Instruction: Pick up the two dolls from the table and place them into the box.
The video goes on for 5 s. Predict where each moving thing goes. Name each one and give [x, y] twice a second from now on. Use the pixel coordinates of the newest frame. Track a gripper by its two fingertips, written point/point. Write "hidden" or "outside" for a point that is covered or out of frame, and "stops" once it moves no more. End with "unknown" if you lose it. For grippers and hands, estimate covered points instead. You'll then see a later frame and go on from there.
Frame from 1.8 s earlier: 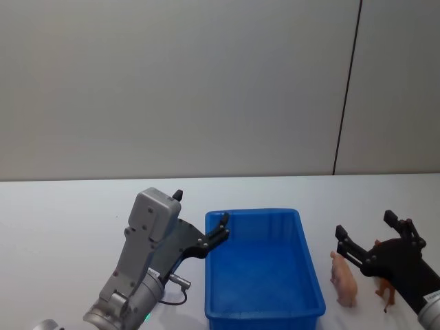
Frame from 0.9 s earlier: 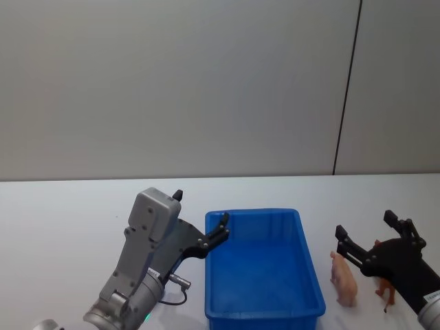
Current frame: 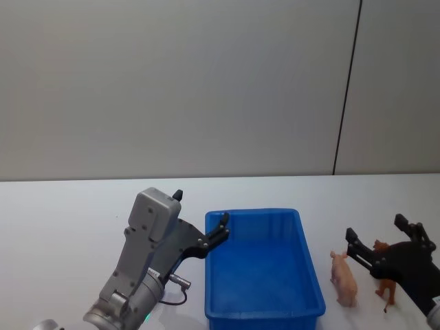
brown toy lion: [383, 271] [383, 271] [383, 271] [383, 271] [383, 271] [385, 270] [381, 257] [374, 234] [322, 252] [281, 268] [278, 271]
robot's right gripper: [349, 233]/[395, 219] [367, 243]/[413, 232] [377, 255]/[422, 246] [380, 268]/[423, 261] [375, 278]/[412, 272] [378, 283]/[396, 280] [383, 275]/[395, 273] [369, 250]/[381, 247] [329, 241]/[340, 235] [274, 250]/[292, 236] [271, 251]/[305, 229]

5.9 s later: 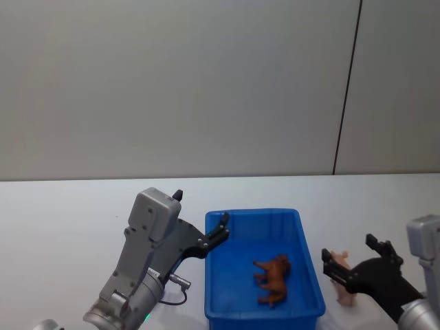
pink toy pig: [344, 278] [344, 278] [344, 278] [343, 274] [341, 264] [315, 265] [282, 269] [275, 295] [275, 298] stops
robot's left gripper: [179, 193]/[223, 215] [179, 193]/[223, 215] [179, 193]/[223, 215] [179, 193]/[223, 215] [179, 193]/[223, 215] [179, 193]/[223, 215] [179, 193]/[223, 215] [179, 193]/[223, 215] [179, 193]/[223, 215] [179, 193]/[222, 215] [169, 198]/[213, 219]
robot's right gripper: [324, 254]/[366, 239] [333, 270]/[374, 257] [330, 282]/[369, 270] [329, 286]/[355, 278] [335, 275]/[349, 271] [318, 251]/[333, 245] [280, 245]/[296, 236] [269, 248]/[300, 231] [297, 240]/[336, 226] [323, 237]/[364, 226] [331, 236]/[374, 226]

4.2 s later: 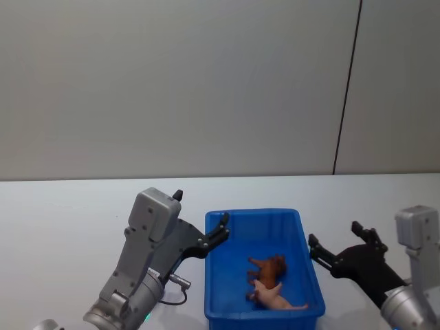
round blue toy: hidden hidden [152, 288] [152, 288] [152, 288] [152, 288] [152, 288] [155, 287] [172, 258] [189, 229] [223, 228]
robot's left gripper: [179, 193]/[223, 215] [178, 194]/[222, 216] [162, 204]/[206, 224] [141, 226]/[184, 242] [131, 246]/[173, 260] [130, 265]/[170, 279] [139, 277]/[163, 286] [147, 280]/[158, 285] [156, 255]/[165, 259] [182, 225]/[189, 229] [219, 209]/[233, 219]
robot's right gripper: [311, 238]/[352, 225] [328, 237]/[370, 226] [332, 236]/[375, 226] stops

